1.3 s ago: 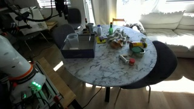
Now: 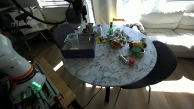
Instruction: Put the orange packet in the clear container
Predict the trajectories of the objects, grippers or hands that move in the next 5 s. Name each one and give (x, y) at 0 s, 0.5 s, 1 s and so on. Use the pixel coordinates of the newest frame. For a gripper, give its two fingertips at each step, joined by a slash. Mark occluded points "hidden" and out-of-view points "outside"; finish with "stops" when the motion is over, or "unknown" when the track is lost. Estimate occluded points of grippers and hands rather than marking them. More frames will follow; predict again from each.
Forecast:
orange packet: (116, 45) (116, 45) (116, 45) (116, 45) (116, 45) (116, 45) (116, 45) (116, 45) (116, 44) (110, 39) (103, 34)
gripper: (84, 20)/(78, 17) (102, 31)/(96, 25) (108, 41)/(104, 34) (108, 39)/(103, 32) (111, 39)/(108, 31) (115, 46)/(116, 39) (117, 48)/(119, 41) (119, 46)/(120, 44) (119, 45)/(120, 45) (117, 37)/(117, 37) (107, 31)/(107, 31)

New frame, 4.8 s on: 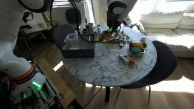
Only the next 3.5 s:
orange packet: (106, 35) (98, 33) (92, 31) (88, 29) (86, 30) (86, 32) (85, 37) (82, 43)
gripper: (111, 33)/(111, 33) (100, 29)/(100, 29) (93, 26)/(93, 25) (90, 23)/(90, 23) (87, 25)/(87, 25) (87, 26)/(87, 26) (89, 29)/(89, 29) (90, 32)/(88, 28)

